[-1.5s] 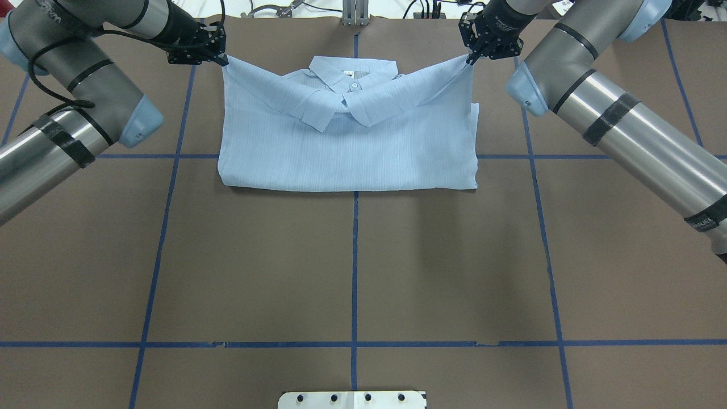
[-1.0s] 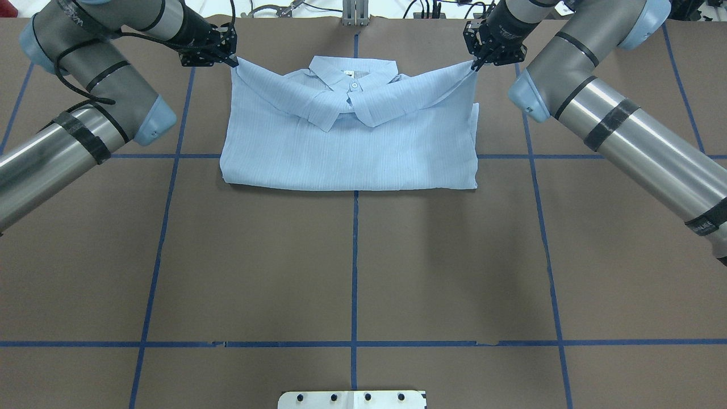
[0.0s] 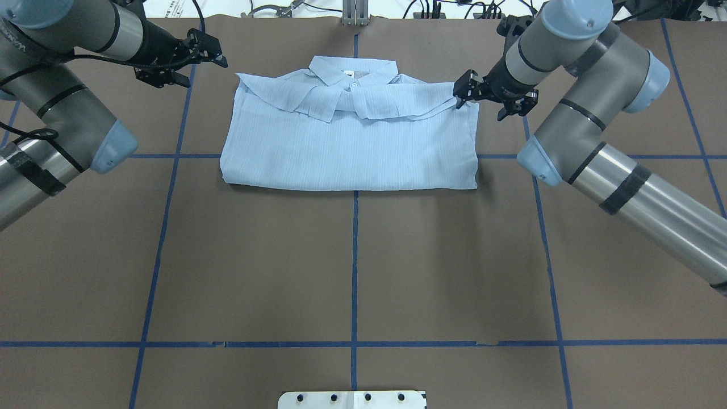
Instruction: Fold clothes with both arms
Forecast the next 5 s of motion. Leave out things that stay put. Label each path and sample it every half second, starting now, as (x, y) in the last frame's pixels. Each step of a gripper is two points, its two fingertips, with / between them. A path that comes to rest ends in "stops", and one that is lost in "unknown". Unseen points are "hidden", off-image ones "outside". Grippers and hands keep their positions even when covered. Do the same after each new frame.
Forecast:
light blue shirt: (350, 133) (350, 133) (350, 133) (350, 133) (350, 133) (350, 133) (370, 144) (422, 193) (443, 239) (457, 284) (459, 289)
robot's left gripper: (191, 82)/(225, 65) (188, 83)/(222, 65) (187, 83)/(221, 65) (186, 84)/(221, 66) (186, 83)/(220, 65) (183, 85)/(217, 67) (179, 88)/(213, 70) (174, 91)/(208, 73) (174, 102)/(209, 85) (181, 125)/(216, 110) (237, 183)/(272, 172)
robot's right gripper: (458, 106)/(496, 116) (454, 156)/(489, 162) (464, 165)/(482, 168) (468, 161)/(484, 164) (466, 167)/(479, 169) (475, 162)/(475, 162) (505, 197)/(505, 197) (546, 278)/(546, 278) (549, 402)/(549, 402) outside (458, 328)/(501, 326)

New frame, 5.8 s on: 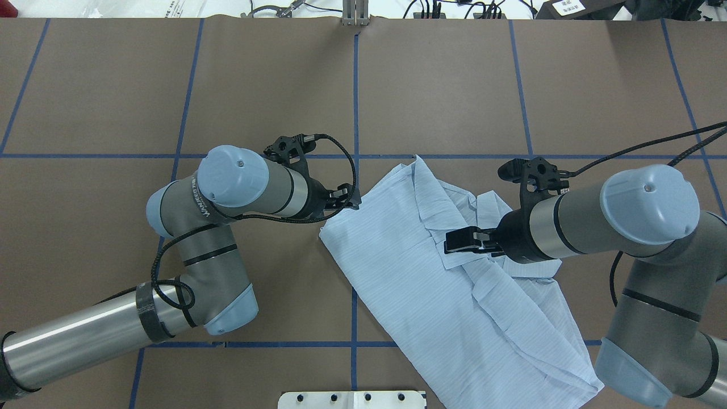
light blue shirt: (459, 289) (459, 289) (459, 289) (459, 289) (454, 284) (439, 268) (414, 239) (397, 217) (393, 207) stops
robot's left gripper: (323, 214)/(356, 205) (329, 215)/(357, 208) (323, 218)/(351, 211) (336, 216)/(341, 215) (334, 212)/(335, 212) (319, 172)/(319, 172) (318, 118)/(318, 118) (327, 83)/(327, 83) (340, 68)/(340, 68) (294, 79)/(315, 76) (202, 95)/(236, 91)
robot's right gripper: (447, 248)/(489, 250) (444, 243)/(487, 246) (444, 243)/(487, 246) (444, 243)/(487, 246) (446, 240)/(488, 243) (449, 232)/(491, 236) (453, 222)/(495, 227) (455, 216)/(498, 221) (450, 207)/(492, 213) (439, 197)/(482, 204) (418, 204)/(465, 207)

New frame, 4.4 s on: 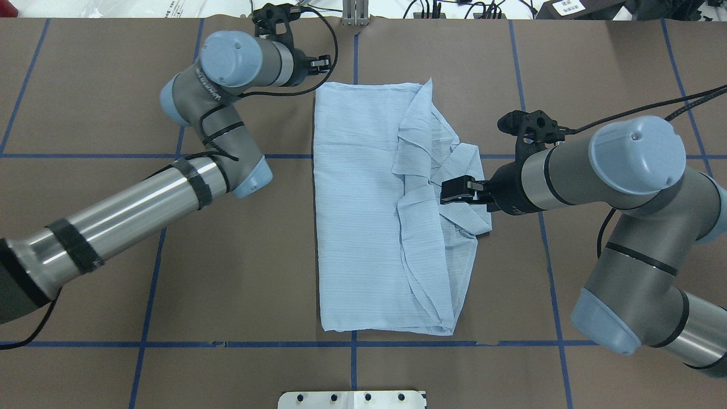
robot's left gripper: (309, 73)/(324, 71) (220, 97)/(254, 94) (136, 74)/(172, 68) (112, 45)/(149, 36) (98, 36)/(135, 26) (83, 39)/(121, 28) (91, 53)/(127, 44) (100, 82)/(138, 74) (135, 131)/(171, 125) (157, 156)/(191, 151) (164, 156)/(198, 150)
robot's right gripper: (442, 199)/(484, 206) (419, 202)/(466, 206) (412, 210)/(459, 207) (412, 197)/(459, 194) (416, 195)/(463, 192) (415, 196)/(462, 193) (418, 208)/(465, 204) (409, 248)/(455, 240) (413, 276)/(457, 266) (417, 297)/(461, 284) (419, 303)/(460, 289)

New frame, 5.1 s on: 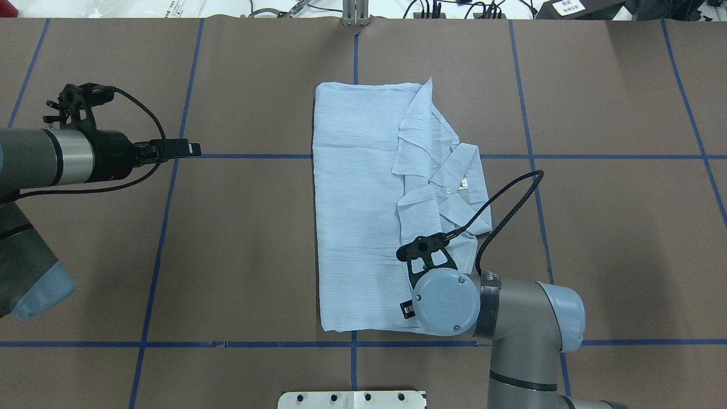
robot's left gripper: (165, 156)/(199, 150) (167, 155)/(200, 149) (178, 153)/(212, 147) (188, 153)/(221, 147) (194, 150)/(227, 144) (196, 151)/(229, 146) (205, 156)/(238, 151) (213, 152)/(246, 147) (222, 153)/(255, 149) (250, 201)/(283, 195) (288, 264)/(324, 253)
robot's right gripper: (420, 303)/(461, 288) (421, 302)/(462, 286) (433, 282)/(474, 266) (458, 277)/(499, 261) (500, 285)/(543, 269) (482, 273)/(526, 257) (436, 241)/(480, 225) (437, 218)/(477, 200) (434, 206)/(473, 190) (447, 214)/(489, 200) (463, 223)/(508, 213)

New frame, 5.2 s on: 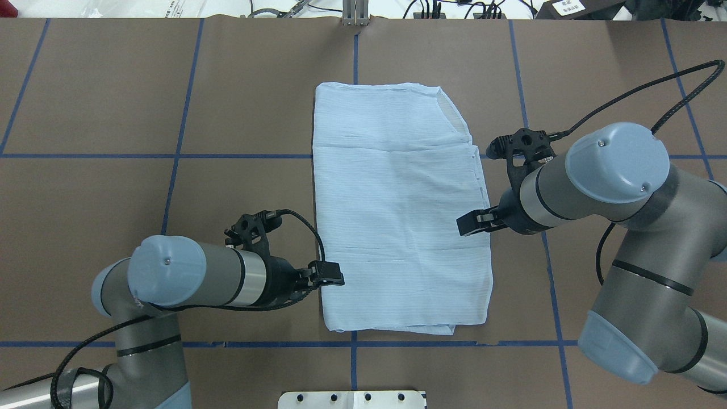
robot's left gripper: (304, 293)/(342, 280) (322, 333)/(361, 320) (323, 334)/(358, 323) (325, 328)/(353, 319) (327, 321)/(350, 313) (327, 321)/(349, 313) (331, 319)/(346, 314) (339, 315)/(340, 315) (338, 308)/(339, 307) stops
robot's right gripper: (466, 230)/(512, 221) (467, 233)/(513, 226) (467, 232)/(513, 225) (467, 232)/(513, 225) (468, 232)/(514, 225) (468, 232)/(514, 225) (468, 232)/(514, 226) (459, 236)/(506, 235) (422, 265)/(467, 282) (425, 276)/(463, 304) (427, 295)/(464, 324)

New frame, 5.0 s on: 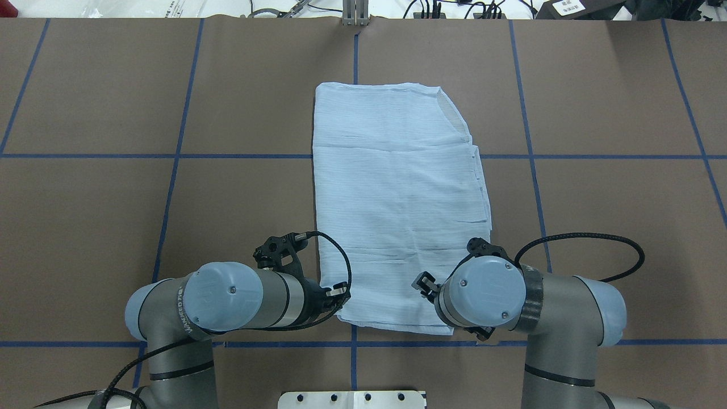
robot's right gripper: (427, 294)/(464, 323) (428, 312)/(466, 340) (429, 315)/(465, 341) (431, 317)/(464, 340) (441, 324)/(453, 333) (447, 328)/(447, 328) (447, 325)/(447, 325) (446, 317)/(447, 317) (448, 316)/(449, 317) (437, 310)/(457, 326) (431, 306)/(467, 335)

